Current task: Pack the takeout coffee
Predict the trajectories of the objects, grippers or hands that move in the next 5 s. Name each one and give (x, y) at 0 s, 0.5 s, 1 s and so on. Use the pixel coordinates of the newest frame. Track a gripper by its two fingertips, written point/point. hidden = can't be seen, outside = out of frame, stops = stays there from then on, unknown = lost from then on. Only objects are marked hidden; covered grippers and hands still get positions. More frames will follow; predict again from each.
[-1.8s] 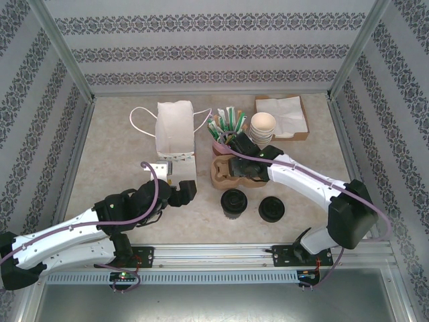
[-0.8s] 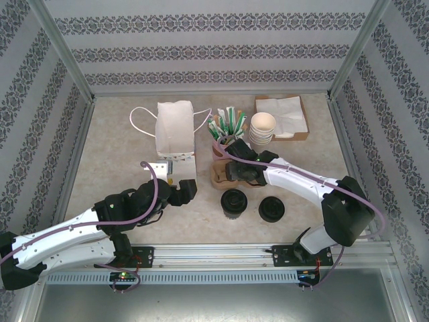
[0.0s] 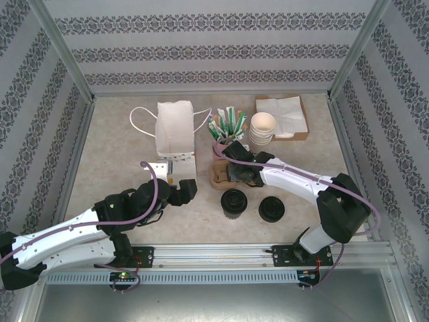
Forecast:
brown pulp cup carrier: (239, 174) (239, 174) (239, 174) (240, 172) (239, 173) (239, 174) (239, 175) (239, 174) (239, 171) (240, 170) (243, 165)
robot's left gripper: (173, 180)/(194, 181) (174, 180)/(194, 181) (174, 180)/(194, 181) (174, 181)/(194, 182) (175, 181)/(195, 182) (176, 181)/(196, 182) (176, 181)/(196, 182) (176, 181)/(196, 182) (180, 182)/(197, 183) (187, 187)/(203, 189) (175, 171)/(194, 174)
robot's right gripper: (233, 173)/(245, 172) (234, 174)/(246, 172) (235, 173)/(246, 172) (235, 171)/(247, 171) (235, 172)/(247, 171) (233, 171)/(246, 170) (234, 173)/(246, 172) (235, 172)/(245, 171) (233, 170)/(244, 170) (235, 169)/(244, 170) (238, 164)/(248, 165)

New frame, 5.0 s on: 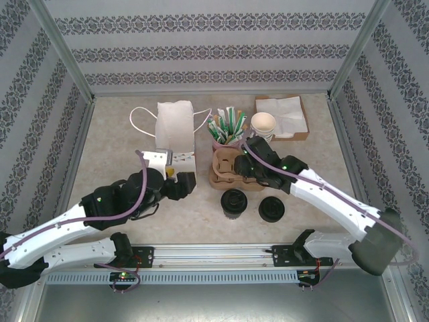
white paper bag: (176, 144) (176, 144) (176, 144) (176, 144) (176, 144) (180, 152) (182, 166) (179, 178) (180, 183) stops
brown pulp cup carrier: (243, 165) (251, 157) (245, 136) (239, 119) (236, 115) (230, 111) (219, 111) (205, 120) (200, 124) (186, 144) (173, 164)
robot's left gripper: (175, 171)/(194, 174) (153, 139)/(180, 145) (132, 132)/(157, 129) (146, 147)/(162, 140) (154, 141)/(166, 138) (162, 147)/(163, 147) (162, 161)/(162, 161) (151, 171)/(151, 171) (153, 178)/(166, 176) (134, 171)/(159, 166) (111, 166)/(136, 161)
robot's right gripper: (238, 164)/(248, 164) (247, 157)/(258, 156) (248, 132)/(259, 126) (233, 119)/(243, 112) (231, 117)/(241, 109) (230, 113)/(241, 105) (217, 113)/(227, 104) (203, 123)/(212, 113) (201, 126)/(209, 117) (190, 137)/(197, 128) (172, 168)/(177, 158)

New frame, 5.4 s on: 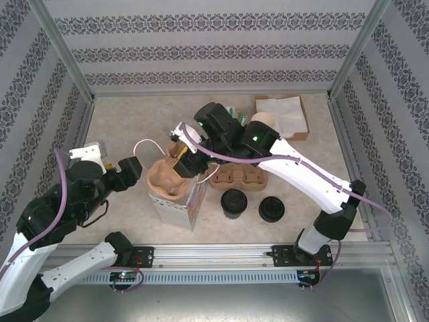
white paper bag: (180, 185) (180, 185) (180, 185) (181, 183) (182, 182) (181, 181) (182, 179) (183, 176) (184, 174) stops
brown pulp cup carrier: (174, 166) (175, 166) (176, 166) (178, 166) (180, 169) (180, 169) (181, 166) (183, 162) (184, 159) stops
robot's left gripper: (114, 165)/(138, 159) (124, 159)/(147, 155) (128, 158)/(150, 155) (131, 157)/(153, 154) (133, 157)/(153, 154) (139, 162)/(157, 160) (141, 163)/(159, 161) (143, 164)/(161, 162) (140, 167)/(160, 165) (137, 174)/(153, 169) (138, 176)/(152, 172)
robot's right gripper: (174, 169)/(179, 161) (176, 166)/(180, 158) (175, 169)/(179, 161) (178, 168)/(181, 159) (180, 170)/(183, 161) (179, 168)/(183, 160) (181, 163)/(185, 156) (182, 162)/(185, 155) (181, 156)/(186, 149) stops

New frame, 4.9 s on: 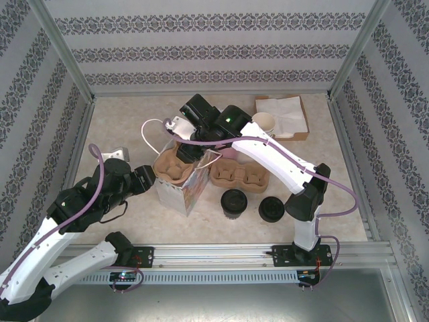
white paper bag: (184, 172) (185, 170) (186, 165) (186, 164) (186, 164) (186, 164) (188, 160) (188, 160) stops
brown pulp cup carrier: (184, 159) (184, 158) (185, 155) (185, 157) (186, 157) (186, 158) (190, 152) (189, 153) (189, 154) (189, 156) (188, 158)
robot's left gripper: (138, 176)/(152, 171) (138, 177)/(152, 173) (137, 178)/(152, 173) (137, 177)/(153, 173) (139, 171)/(157, 166) (136, 164)/(155, 158) (136, 161)/(154, 154) (137, 161)/(154, 155) (137, 161)/(154, 155) (143, 156)/(160, 150) (139, 150)/(156, 143)
robot's right gripper: (182, 156)/(186, 149) (182, 155)/(187, 149) (183, 152)/(188, 147) (183, 156)/(187, 151) (184, 157)/(189, 152) (183, 157)/(187, 153) (188, 151)/(193, 149) (189, 150)/(194, 148) (190, 151)/(196, 149) (188, 155)/(193, 152) (189, 158)/(194, 154)

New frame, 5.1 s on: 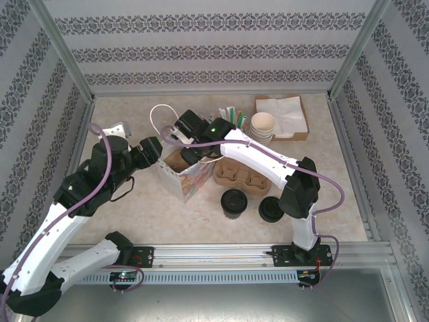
brown pulp cup carrier: (188, 158) (188, 160) (188, 161) (188, 163) (188, 166) stops
robot's right gripper: (190, 157)/(194, 153) (190, 159)/(195, 155) (189, 160)/(194, 155) (188, 160)/(195, 153) (187, 161)/(196, 151) (183, 155)/(194, 145) (185, 146)/(195, 137) (189, 147)/(198, 139) (193, 145)/(202, 137) (230, 136)/(245, 128) (255, 192)/(272, 184)

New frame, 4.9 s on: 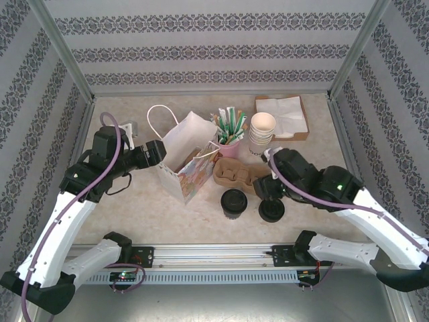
white paper bag: (186, 157) (186, 157) (186, 157) (186, 157) (186, 157) (186, 157) (186, 157) (186, 157) (186, 158) (176, 152) (178, 163)
brown pulp cup carrier: (189, 167) (189, 167) (189, 167) (189, 167) (189, 167) (189, 167) (189, 167) (189, 167) (189, 167) (180, 160) (184, 176)
robot's left gripper: (142, 152)/(162, 148) (139, 156)/(159, 150) (139, 157)/(159, 151) (139, 158)/(159, 152) (139, 157)/(160, 151) (133, 137)/(159, 133) (150, 115)/(176, 119) (163, 123)/(184, 133) (173, 132)/(177, 134) (158, 139)/(159, 139) (155, 156)/(155, 156)
robot's right gripper: (258, 183)/(273, 176) (234, 203)/(253, 193) (227, 204)/(247, 194) (225, 205)/(246, 196) (224, 205)/(244, 197) (225, 204)/(242, 197) (228, 205)/(244, 199) stops

